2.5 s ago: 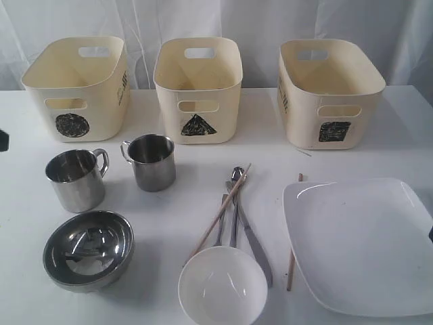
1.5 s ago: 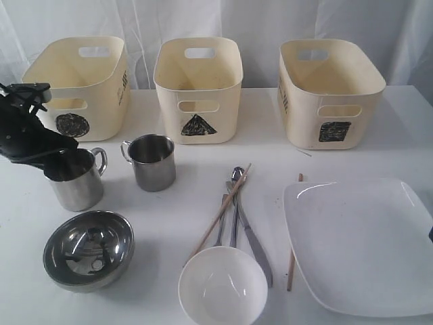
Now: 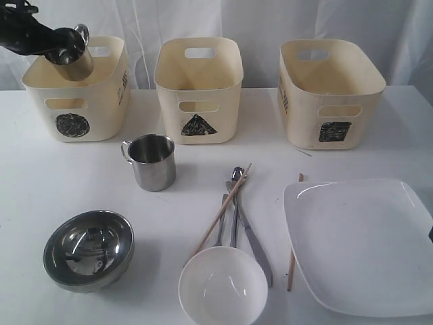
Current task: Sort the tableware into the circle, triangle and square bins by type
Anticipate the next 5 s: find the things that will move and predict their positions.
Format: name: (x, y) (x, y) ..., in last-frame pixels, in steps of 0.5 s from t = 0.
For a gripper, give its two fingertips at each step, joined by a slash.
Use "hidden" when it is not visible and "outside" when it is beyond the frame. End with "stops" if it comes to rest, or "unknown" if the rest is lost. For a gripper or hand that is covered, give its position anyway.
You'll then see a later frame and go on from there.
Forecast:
steel mug: (72, 56) (78, 65) (85, 75) (87, 77) (87, 77) (87, 77) hidden (87, 77) hidden (87, 77) hidden
steel bowl: (89, 251) (89, 251) (89, 251) (89, 251) (89, 251) (85, 251) (73, 119) (57, 31) (77, 72) (76, 97) (76, 97)
robot's left gripper: (50, 43)/(55, 42) (54, 54)/(70, 52) (47, 41)/(70, 38) (12, 121)/(40, 117) (44, 206)/(79, 202) (54, 245)/(78, 243) (54, 115)/(62, 116) (33, 22)/(41, 22) (57, 65)/(64, 66) (49, 65)/(73, 69) (98, 73)/(120, 74)

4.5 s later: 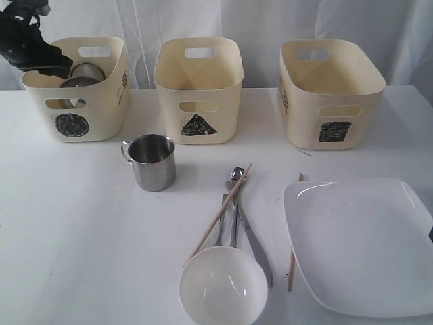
steel mug: (152, 162) (152, 162) (152, 162) (152, 162) (150, 166) (109, 94) (78, 54) (77, 91) (78, 92) (78, 92) hidden
robot's left gripper: (49, 65)/(73, 69) (98, 73)/(120, 74) (129, 108)/(150, 116) (139, 129)/(158, 137) (149, 153)/(153, 155) (119, 87)/(123, 90) (57, 22)/(63, 25) (48, 58)/(74, 63) (108, 73)/(132, 75) (160, 175)/(183, 186) (185, 214)/(208, 230)

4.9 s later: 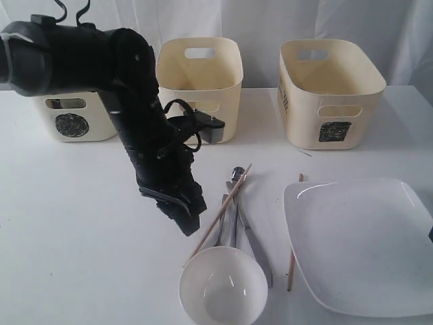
white bowl: (223, 287) (223, 287) (223, 287) (223, 287) (219, 263) (72, 28) (77, 50) (84, 65) (91, 68) stops
robot's left gripper: (181, 212)/(204, 227) (199, 225)/(222, 241) (201, 232)/(224, 248) (197, 257)/(219, 273) (209, 238)/(213, 241) (41, 7)/(47, 8) (28, 48)/(58, 49) (82, 18)/(105, 22) (46, 74)/(49, 75) outside outside

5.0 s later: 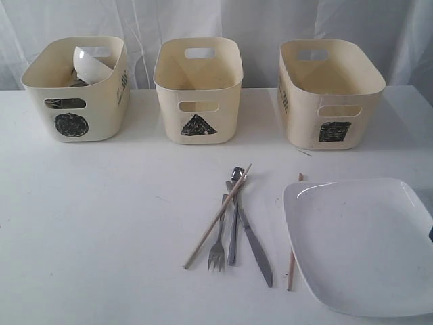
robot's right gripper: outside outside outside outside outside outside (399, 198)/(399, 198) (218, 179)/(253, 183) (210, 200)/(241, 208) (195, 203)/(224, 209) (198, 213)/(226, 218)

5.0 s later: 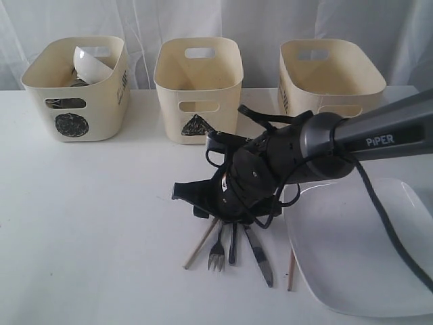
wooden chopstick: (218, 216) (216, 217) (208, 176) (221, 79) (221, 36) (215, 63) (212, 88) stops
steel fork: (220, 235) (220, 236) (223, 239) (223, 239) (223, 239) (223, 239) (223, 239) (223, 239) (222, 239) (221, 211) (225, 111)
long steel spoon: (235, 214) (250, 199) stops
robot's right gripper: (198, 213)/(226, 218) (211, 219)/(216, 220) (203, 181)/(208, 182) (205, 75)/(210, 76) (222, 24)/(226, 24) (208, 38)/(230, 41) (222, 190)/(242, 178) (215, 224)/(237, 214) (201, 239)/(223, 228) (202, 220)/(206, 219) (212, 91)/(216, 92)

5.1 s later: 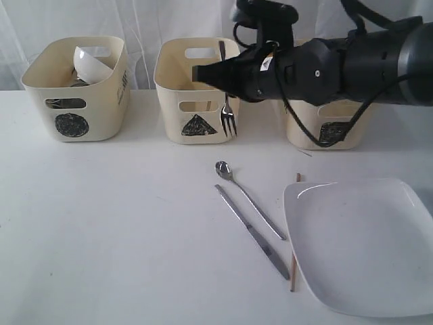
wooden chopstick: (212, 88) (212, 88) (212, 88) (211, 91) (206, 103) stops
steel fork: (226, 91) (225, 37) (211, 42) (209, 89) (202, 108) stops
long steel spoon: (250, 199) (250, 199) (250, 199) (250, 199) (250, 199) (250, 199) (250, 199) (250, 199) (249, 199) (247, 194) (242, 171)
robot's right gripper: (222, 79)/(226, 79) (220, 26)/(224, 27) (207, 36)/(210, 36) (201, 42)/(217, 44) (215, 51)/(233, 51) (248, 138)/(266, 132) (254, 187)/(269, 177) (234, 200)/(251, 185) (231, 208)/(248, 194) (241, 194)/(244, 192) (230, 152)/(233, 151)

